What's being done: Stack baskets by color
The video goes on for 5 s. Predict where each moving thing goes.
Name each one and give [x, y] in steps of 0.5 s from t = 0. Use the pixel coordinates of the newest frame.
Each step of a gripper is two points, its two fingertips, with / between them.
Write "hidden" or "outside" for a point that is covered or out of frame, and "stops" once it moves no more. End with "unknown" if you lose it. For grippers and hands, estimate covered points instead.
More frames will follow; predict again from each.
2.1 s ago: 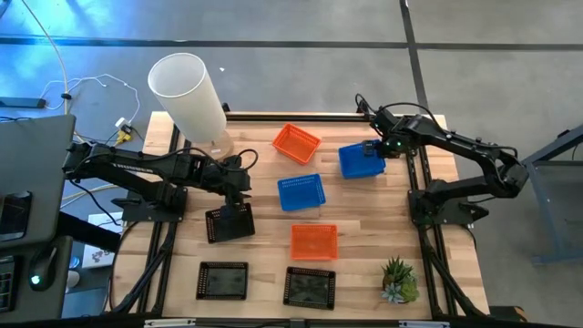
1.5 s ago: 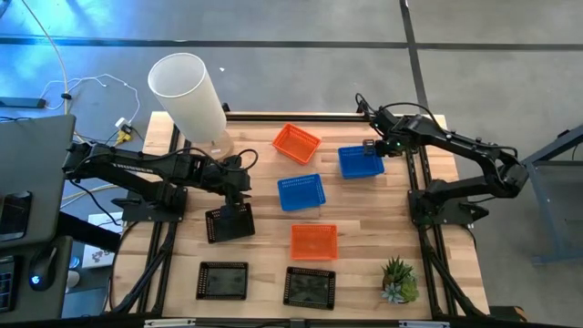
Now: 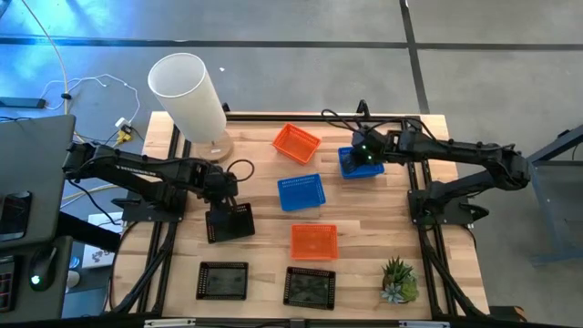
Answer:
black plastic basket: [230, 223] [230, 223] [230, 223] [228, 222] [220, 227] [212, 245] [211, 267] [213, 279] [216, 280] [219, 279] [221, 276]
robot's left gripper: [227, 199]/[228, 208] [228, 201]/[229, 211] [228, 204]/[229, 212] [228, 208]/[228, 208] [220, 209]/[220, 209] [213, 229]/[213, 229] [213, 252]/[213, 252] [216, 263]/[216, 263] [221, 264]/[221, 264] [222, 260]/[222, 261] [223, 258]/[222, 264]

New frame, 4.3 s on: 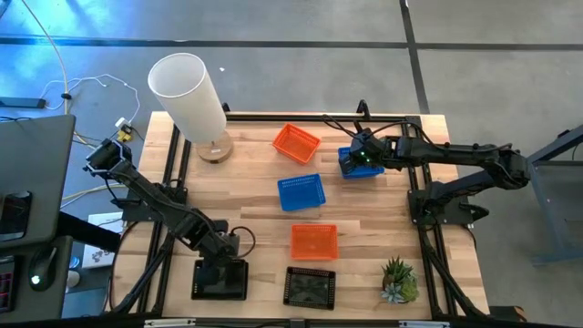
robot's left gripper: [223, 262]/[223, 262] [222, 260]/[222, 262] [222, 259]/[221, 266] [233, 258]/[231, 265] [246, 229]/[244, 236] [242, 205]/[242, 213] [247, 195]/[248, 202] stops
robot's right gripper: [349, 154]/[353, 152] [349, 154]/[353, 152] [340, 160]/[344, 157] [333, 176]/[336, 172] [331, 186]/[334, 181] [322, 200]/[324, 191] [320, 224]/[320, 215] [322, 232]/[321, 223] [323, 232]/[323, 230] stops

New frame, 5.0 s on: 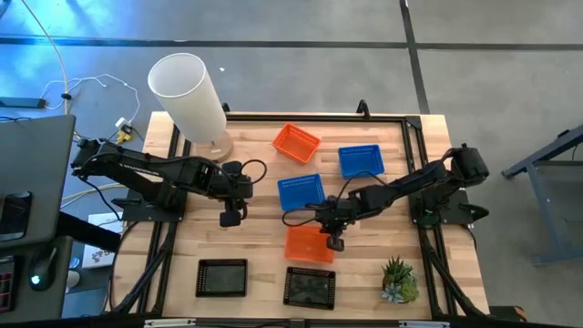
orange plastic basket: [310, 244] [302, 221] [296, 178] [293, 140] [293, 137] [295, 140] [296, 144] stops
robot's left gripper: [247, 195]/[247, 202] [248, 195]/[247, 202] [249, 195]/[248, 202] [250, 195]/[249, 202] [250, 195]/[249, 202] [250, 195]/[249, 202] [250, 195]/[249, 202] [250, 195]/[249, 202] [249, 195]/[249, 202] [254, 186]/[254, 199] [270, 171]/[271, 184]
robot's right gripper: [320, 232]/[320, 232] [312, 217]/[312, 217] [307, 173]/[307, 173] [312, 134]/[312, 134] [311, 134]/[311, 134] [312, 138]/[312, 138] [312, 140]/[312, 139] [311, 140]/[315, 135] [306, 169]/[308, 163] [310, 170]/[312, 163] [317, 163]/[322, 156]

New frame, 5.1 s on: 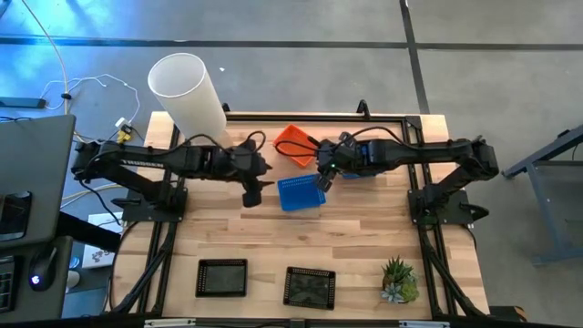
blue plastic basket: [302, 192] [302, 192] [302, 192] [300, 192] [294, 194] [294, 198] [296, 203] [299, 208] [296, 211] [293, 208] [295, 204]
robot's left gripper: [272, 169]/[273, 182] [281, 165]/[283, 177] [285, 173]/[286, 184] [284, 175]/[286, 186] [284, 179]/[284, 186] [286, 188]/[286, 188] [289, 193]/[289, 193] [293, 194]/[293, 194] [293, 195]/[293, 195] [285, 192]/[285, 192] [287, 184]/[287, 184]
robot's right gripper: [317, 163]/[322, 156] [318, 162]/[322, 155] [317, 162]/[322, 155] [318, 162]/[323, 156] [318, 163]/[323, 156] [315, 175]/[319, 168] [308, 187]/[309, 179] [307, 197]/[307, 188] [308, 198]/[309, 189] [311, 190]/[312, 181] [308, 189]/[309, 180]

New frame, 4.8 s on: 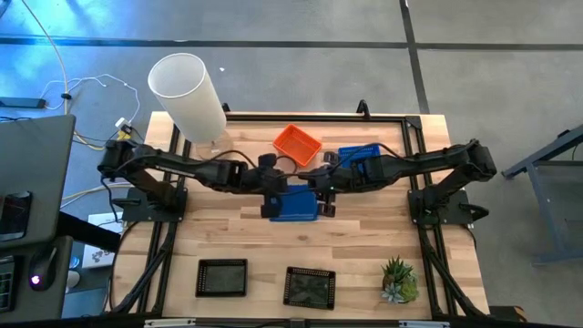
blue plastic basket: [294, 203] [297, 204] [298, 203] [299, 200] [305, 196] [314, 190] [320, 185] [325, 177] [331, 160] [343, 148] [353, 145]
robot's left gripper: [287, 187]/[287, 187] [290, 188]/[290, 188] [293, 185]/[293, 185] [293, 183]/[293, 184] [289, 178]/[289, 187] [282, 180]/[282, 189] [269, 173]/[270, 181] [269, 186]/[268, 195] [270, 197]/[268, 206] [267, 203]/[265, 212] [268, 204]/[266, 212]
robot's right gripper: [312, 190]/[313, 181] [308, 186]/[309, 178] [311, 186]/[312, 184] [312, 184]/[312, 184] [319, 179]/[319, 179] [330, 175]/[330, 175] [333, 176]/[333, 176] [346, 164]/[346, 164] [352, 145]/[352, 145] [359, 140]/[359, 140] [368, 130]/[368, 130]

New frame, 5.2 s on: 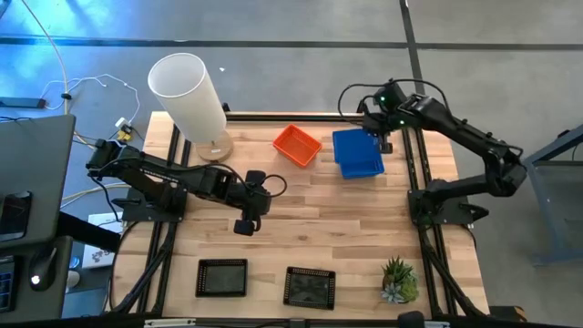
blue plastic basket: [356, 146] [362, 151] [358, 155] [355, 156] stops
robot's left gripper: [268, 203]/[266, 212] [268, 203]/[266, 212] [267, 203]/[266, 212] [267, 203]/[265, 212] [267, 203]/[265, 212] [267, 203]/[265, 212] [267, 203]/[265, 212] [262, 204]/[261, 213] [259, 210]/[258, 219] [256, 216]/[256, 225] [252, 228]/[251, 238]
robot's right gripper: [367, 131]/[367, 131] [372, 137]/[372, 137] [368, 142]/[368, 142] [367, 145]/[367, 145] [367, 145]/[367, 145] [368, 148]/[369, 144] [366, 152]/[368, 147] [356, 175]/[358, 171] [342, 205]/[343, 200] [327, 226]/[327, 220] [316, 246]/[316, 239]

